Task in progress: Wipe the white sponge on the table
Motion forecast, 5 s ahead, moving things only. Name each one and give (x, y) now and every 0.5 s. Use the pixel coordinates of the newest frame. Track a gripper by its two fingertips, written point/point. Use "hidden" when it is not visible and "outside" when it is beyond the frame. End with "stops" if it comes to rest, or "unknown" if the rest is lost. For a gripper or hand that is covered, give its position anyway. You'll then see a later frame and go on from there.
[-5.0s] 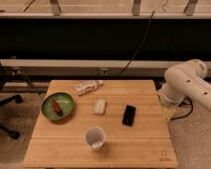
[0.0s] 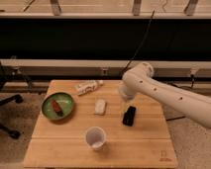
robot's right gripper: (121, 112)/(116, 92) (118, 113)/(113, 92) (115, 112)/(110, 92) (112, 112)/(107, 93) (111, 112)/(106, 94) (111, 112)/(106, 94) (110, 112)/(105, 94) (110, 112)/(105, 94) (110, 112)/(104, 95) (109, 112)/(103, 95) (106, 113)/(99, 96)

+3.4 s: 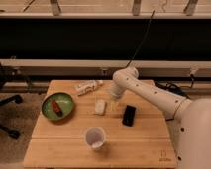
robot's right gripper: (110, 112)/(105, 94) (110, 112)/(104, 95) (110, 112)/(104, 95) (107, 113)/(100, 96) (104, 114)/(96, 98) (101, 113)/(94, 103) (98, 109)/(97, 107) (99, 110)/(96, 105) stops

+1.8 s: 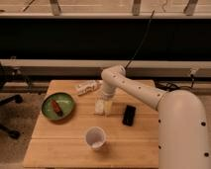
robot's right gripper: (105, 113)/(97, 97) (102, 114)/(94, 100) (99, 111)/(96, 106) (98, 109)/(97, 107) (99, 111)/(96, 105) (99, 110)/(96, 105) (99, 110)/(96, 105) (99, 110)/(96, 105) (98, 108)/(96, 106) stops

